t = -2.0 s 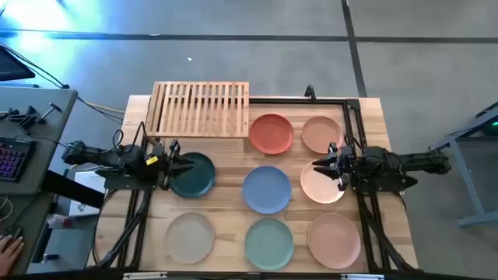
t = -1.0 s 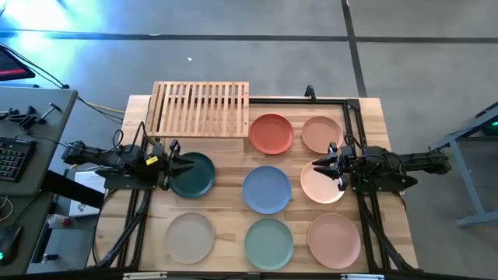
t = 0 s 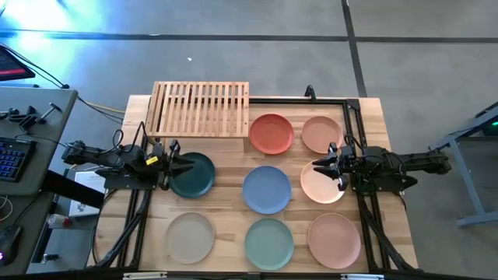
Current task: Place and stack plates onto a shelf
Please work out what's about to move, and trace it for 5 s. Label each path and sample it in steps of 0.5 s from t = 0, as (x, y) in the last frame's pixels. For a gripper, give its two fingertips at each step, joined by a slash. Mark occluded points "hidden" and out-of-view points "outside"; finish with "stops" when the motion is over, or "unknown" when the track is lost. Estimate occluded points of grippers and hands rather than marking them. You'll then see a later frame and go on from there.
robot's left gripper: (195, 163)/(193, 168) (195, 163)/(194, 167) (195, 162)/(194, 166) (194, 158)/(193, 162) (193, 155)/(192, 159) (193, 155)/(192, 158) (192, 148)/(192, 150) (183, 136)/(182, 138) (171, 123)/(170, 126) (170, 112)/(170, 116) (181, 108)/(183, 112)
robot's right gripper: (314, 169)/(313, 165) (314, 169)/(313, 165) (314, 169)/(313, 165) (314, 168)/(313, 164) (314, 168)/(313, 164) (314, 166)/(313, 162) (316, 153)/(316, 150) (326, 145)/(325, 142) (331, 138)/(331, 134) (332, 124)/(333, 120) (321, 124)/(324, 119)

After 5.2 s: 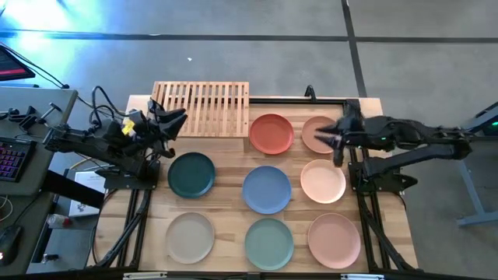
robot's left gripper: (187, 111)/(188, 115) (199, 123)/(201, 127) stops
robot's right gripper: (311, 140)/(312, 135) (292, 170)/(292, 165) (288, 193)/(286, 189) (287, 203)/(284, 198) (288, 208)/(285, 203) (287, 206)/(284, 202) (286, 205)/(284, 200) (285, 204)/(285, 204) (284, 203)/(284, 203) (286, 202)/(286, 202) (276, 202)/(276, 202)

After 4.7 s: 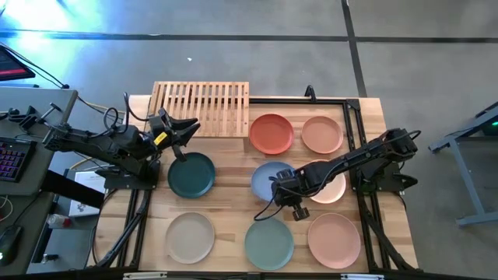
blue plate: (274, 182) (266, 181) (262, 178) (255, 169) (254, 157) (253, 136) (253, 120) (253, 118) (255, 125) (257, 130) (256, 131)
robot's left gripper: (198, 120)/(200, 124) (199, 121)/(200, 124) (201, 127)/(203, 130) (202, 130)/(204, 133) (204, 129)/(206, 133) (203, 124)/(205, 125) (198, 110)/(199, 110) (205, 114)/(208, 114) (217, 123)/(221, 123) (225, 128)/(229, 127) (228, 130)/(232, 130)
robot's right gripper: (283, 202)/(283, 202) (274, 199)/(274, 199) (270, 197)/(270, 197) (264, 190)/(264, 190) (263, 177)/(263, 177) (262, 157)/(262, 157) (266, 142)/(266, 142) (266, 140)/(266, 140) (271, 146)/(271, 146) (272, 151)/(272, 151) (270, 151)/(270, 151)

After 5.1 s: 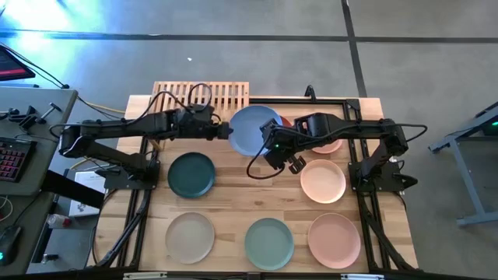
blue plate: (256, 131) (256, 130) (254, 130) (249, 129) (239, 121) (227, 105) (222, 99) (207, 102) (191, 107) (177, 111) (173, 108)
robot's left gripper: (228, 130)/(233, 130) (230, 131)/(232, 131) (231, 130)/(231, 130) (228, 129)/(228, 129) (212, 118)/(212, 118) (200, 104)/(200, 104) (198, 100)/(198, 100) (181, 105)/(181, 105) (163, 112)/(163, 112) (149, 119)/(150, 119) (147, 117)/(148, 117)
robot's right gripper: (270, 151)/(270, 151) (270, 151)/(270, 151) (269, 150)/(269, 150) (272, 148)/(269, 143) (275, 143)/(272, 136) stops

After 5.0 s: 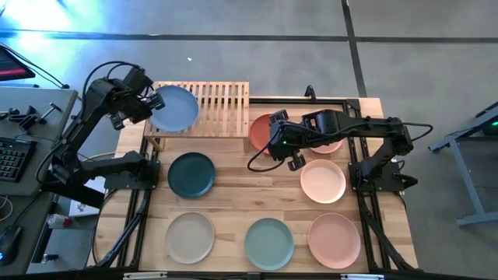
robot's left gripper: (147, 117)/(148, 117) (149, 116)/(149, 116) (148, 116)/(149, 116) (147, 116)/(150, 115) (151, 118)/(154, 118) (151, 118)/(155, 117) (153, 121)/(157, 121) (162, 131)/(165, 132) (183, 129)/(185, 132) (186, 142)/(187, 145) (187, 140)/(188, 143)
robot's right gripper: (274, 146)/(272, 140) (274, 146)/(272, 140) (274, 146)/(272, 140) (274, 146)/(272, 140) (274, 146)/(272, 139) (275, 147)/(272, 140) (278, 148)/(277, 141) (278, 158)/(280, 151) (269, 167)/(271, 161) (268, 160)/(269, 154) (275, 147)/(275, 142)

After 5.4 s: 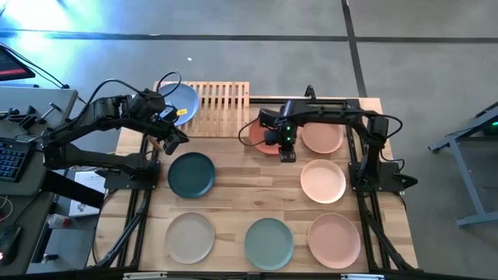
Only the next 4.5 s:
robot's right gripper: (283, 155)/(283, 152) (278, 151)/(278, 147) (280, 152)/(279, 148) (287, 158)/(287, 154) (289, 150)/(289, 146) (299, 143)/(300, 139) (289, 137)/(289, 134) (281, 151)/(280, 147) stops

